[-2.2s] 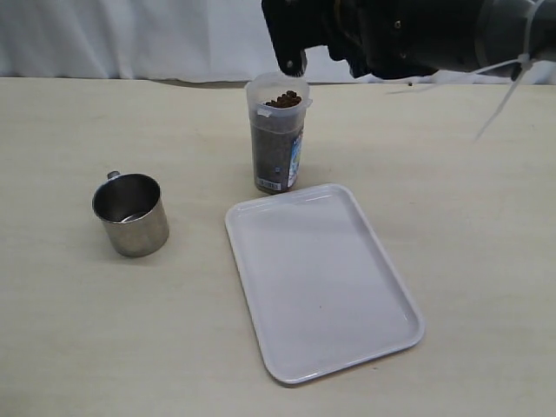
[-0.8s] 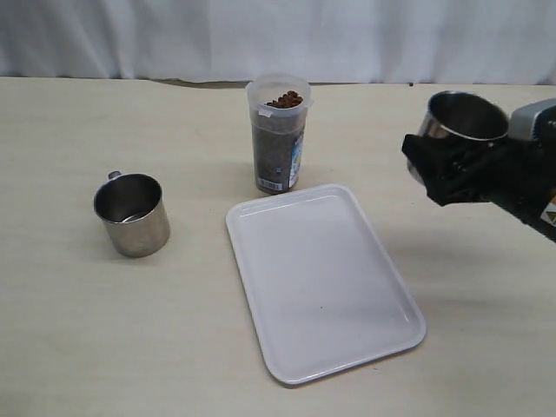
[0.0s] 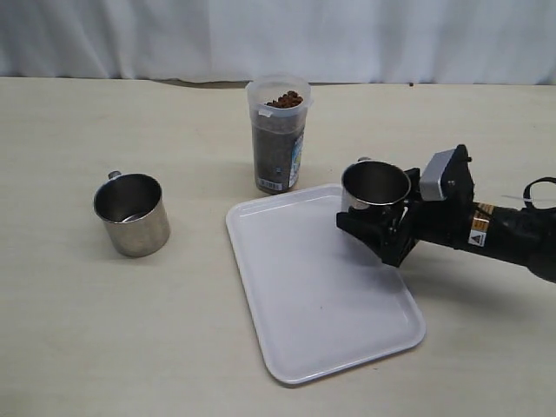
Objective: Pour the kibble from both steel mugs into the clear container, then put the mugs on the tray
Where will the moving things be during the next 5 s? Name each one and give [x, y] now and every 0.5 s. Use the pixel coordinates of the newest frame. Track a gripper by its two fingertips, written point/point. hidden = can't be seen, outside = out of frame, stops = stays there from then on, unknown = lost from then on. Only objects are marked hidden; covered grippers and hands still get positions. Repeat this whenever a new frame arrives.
steel mug: [374, 202] [338, 199] [329, 204] [329, 204] [328, 204] [325, 207] stops
robot's right gripper: [340, 215]/[360, 188] [304, 209]/[321, 179] [301, 222]/[318, 192] [301, 211]/[322, 183] [295, 211]/[317, 181] [296, 209]/[318, 180] [297, 215]/[315, 181] [328, 209]/[344, 180] [375, 169]/[388, 162] [443, 135]/[446, 135] outside

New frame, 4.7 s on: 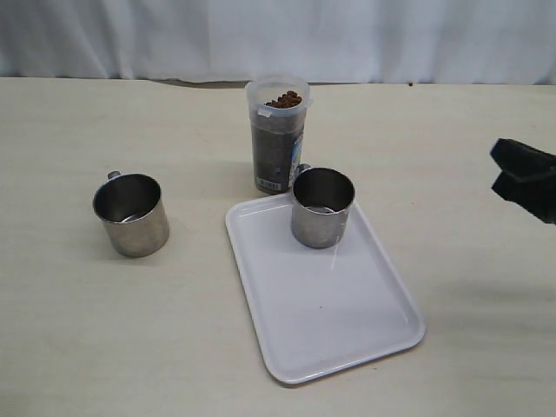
robot's right gripper: [505, 148]/[509, 148] outside outside outside outside outside stops

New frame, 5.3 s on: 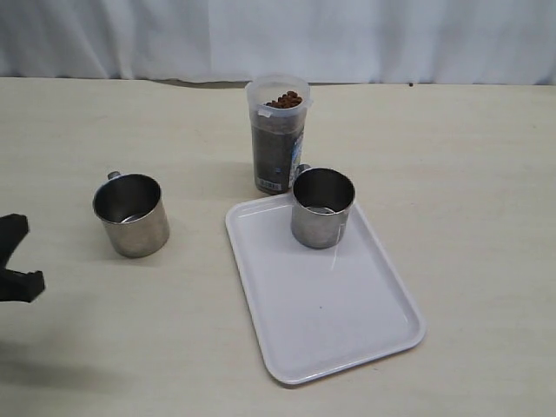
steel mug: [132, 215] [132, 215] [132, 215] [132, 215] [138, 213] [144, 211] [183, 221] [269, 235] [289, 250] [289, 267] [292, 269]
robot's left gripper: [29, 220]/[29, 220] [95, 267]/[95, 267] [86, 237]/[112, 257] [104, 210]/[138, 240] [130, 186]/[158, 217] [158, 185]/[180, 213] [193, 189]/[204, 228] [308, 209]/[309, 260] [320, 235]/[321, 281] [316, 252]/[314, 299] [315, 245]/[315, 291]

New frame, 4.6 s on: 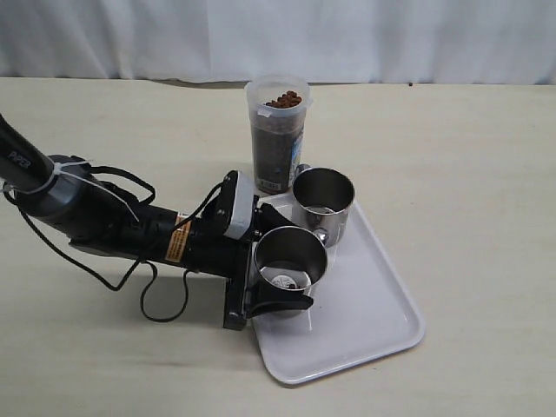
robot's left gripper: [315, 249]/[314, 296] [315, 245]/[315, 291] [318, 238]/[319, 291] [319, 242]/[318, 296] [323, 224]/[322, 280] [248, 167]/[249, 171] [95, 122]/[95, 122] outside outside outside outside

